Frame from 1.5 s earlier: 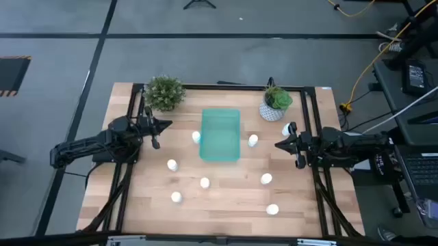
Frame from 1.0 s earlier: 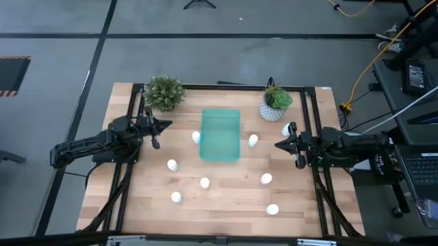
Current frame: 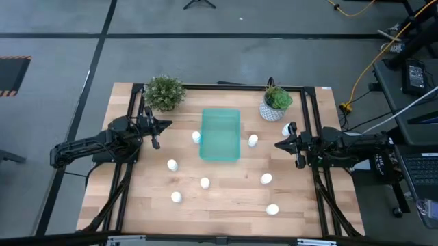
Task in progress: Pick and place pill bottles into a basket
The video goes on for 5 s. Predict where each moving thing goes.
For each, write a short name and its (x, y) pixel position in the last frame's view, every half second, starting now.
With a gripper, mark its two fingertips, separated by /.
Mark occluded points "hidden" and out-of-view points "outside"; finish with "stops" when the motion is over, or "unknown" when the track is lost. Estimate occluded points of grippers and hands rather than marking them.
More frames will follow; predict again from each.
robot's right gripper: (276, 146)/(275, 145) (276, 146)/(275, 145) (276, 146)/(275, 145) (276, 146)/(275, 145) (276, 146)/(275, 145) (276, 146)/(275, 145) (276, 146)/(275, 145) (275, 147)/(275, 146) (269, 143)/(269, 143) (273, 132)/(273, 132) (287, 129)/(287, 129)

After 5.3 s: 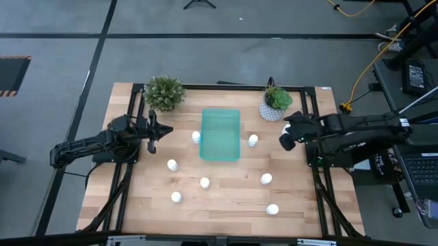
robot's left gripper: (173, 128)/(173, 130) (171, 121)/(172, 122) (171, 120)/(171, 121) (171, 120)/(172, 122) (172, 121)/(172, 122) (172, 121)/(172, 122) (172, 120)/(172, 122) stops
robot's right gripper: (286, 130)/(286, 130) (287, 130)/(289, 129) (286, 129)/(293, 126) (285, 126)/(296, 123) (285, 128)/(296, 126) (283, 129)/(295, 127) (284, 131)/(295, 130) (283, 128)/(293, 127) (284, 128)/(292, 128) (283, 129)/(290, 128) (271, 126)/(277, 124)

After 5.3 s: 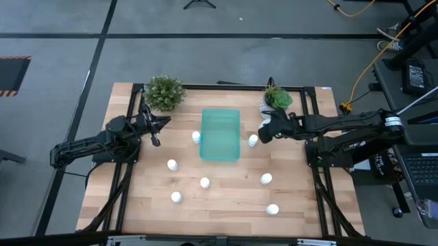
white pill bottle: (265, 126) (256, 126) (249, 124) (243, 119) (237, 114) (234, 118) (232, 120) stops
robot's right gripper: (264, 125)/(269, 122) (255, 128)/(259, 123) (245, 128)/(248, 122) (238, 123)/(241, 117) (238, 116)/(239, 109) (234, 116)/(235, 110) (231, 121)/(231, 115) (231, 122)/(231, 116) (231, 123)/(232, 117) (230, 123)/(231, 115) (228, 119)/(230, 111)

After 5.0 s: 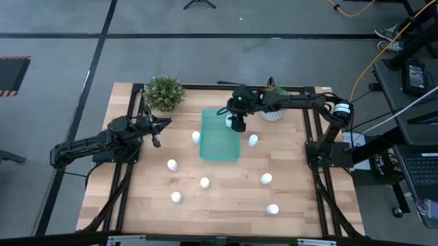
robot's right gripper: (228, 119)/(230, 111) (224, 117)/(224, 113) (220, 126)/(220, 126) (231, 128)/(231, 128) (240, 130)/(240, 129) stops

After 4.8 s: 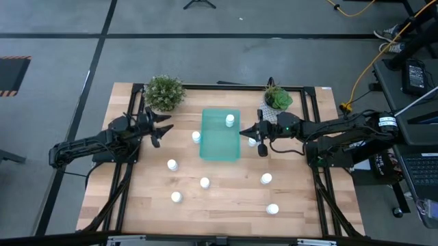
robot's left gripper: (171, 117)/(173, 125) (174, 118)/(175, 126) (185, 125)/(186, 134) (189, 131)/(190, 140) (189, 128)/(190, 138) (189, 126)/(190, 137) (194, 131)/(195, 141) (196, 129)/(197, 139) stops

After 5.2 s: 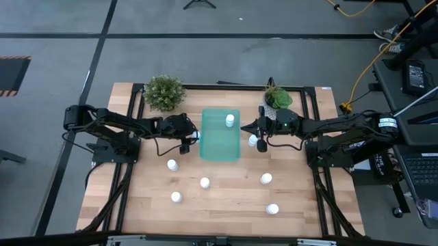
white pill bottle: (196, 137) (191, 131) (201, 127) (210, 126) (212, 122) (215, 122) stops
robot's left gripper: (198, 132)/(199, 138) (193, 125)/(194, 132) (202, 122)/(203, 129) (212, 120)/(213, 127) (213, 116)/(214, 122) (217, 117)/(218, 123) (216, 113)/(217, 120) (216, 113)/(217, 120) (217, 112)/(218, 120) (215, 115)/(216, 124) (204, 131)/(203, 137)

